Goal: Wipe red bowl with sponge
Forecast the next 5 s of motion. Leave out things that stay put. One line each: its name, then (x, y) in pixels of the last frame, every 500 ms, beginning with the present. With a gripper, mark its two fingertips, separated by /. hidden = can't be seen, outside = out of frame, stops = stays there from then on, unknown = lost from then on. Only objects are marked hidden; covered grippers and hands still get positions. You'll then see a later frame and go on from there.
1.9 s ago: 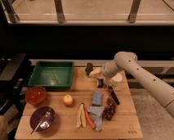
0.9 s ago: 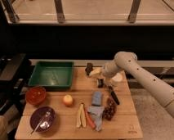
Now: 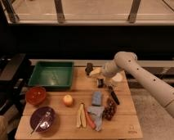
blue sponge: (97, 98) (97, 98) (97, 98) (97, 98) (97, 98) (97, 98) (97, 98) (97, 99) (96, 98) (92, 91) (80, 84)
robot's right gripper: (105, 83)/(91, 76) (101, 82)/(87, 77) (100, 85)/(87, 80) (104, 90)/(90, 85) (106, 91)/(92, 86) (107, 93)/(93, 87) (106, 95)/(92, 90) (103, 96)/(94, 93) (99, 94)/(98, 94) (96, 87)/(96, 86) (81, 78)/(80, 78)

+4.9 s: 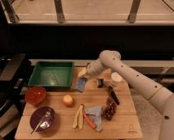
blue sponge: (81, 84) (76, 83) (72, 82) (62, 82) (52, 82) (42, 81) (34, 86) (31, 91) (33, 94) (39, 90) (33, 90)
robot's right gripper: (84, 79)/(83, 79) (79, 78)/(78, 77) (75, 77)/(74, 77) (60, 75)/(59, 75) (43, 73)/(42, 73) (42, 74)/(41, 75) (33, 79)/(33, 80) (31, 84)/(30, 84) (34, 87)/(34, 88) (40, 84)/(39, 84) (33, 83)/(32, 84)

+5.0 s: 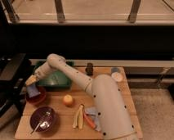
blue sponge: (33, 90) (34, 94) (33, 92) (33, 91) (37, 90) (42, 90) (39, 91) (39, 92) (42, 90) (42, 89) (38, 92)
red bowl: (36, 95) (36, 96) (37, 95) (39, 94) (40, 95) (41, 96) (42, 95) (42, 95) (42, 96) stops
robot's right gripper: (33, 83)/(32, 84) (35, 87)/(34, 88) (42, 84)/(41, 84) (36, 83)/(35, 83) (35, 87)/(34, 87) (44, 86)/(43, 87) (39, 83)/(39, 84) (37, 87)/(36, 87) (46, 83)/(45, 83) (41, 81)/(40, 82) (39, 86)/(38, 86)

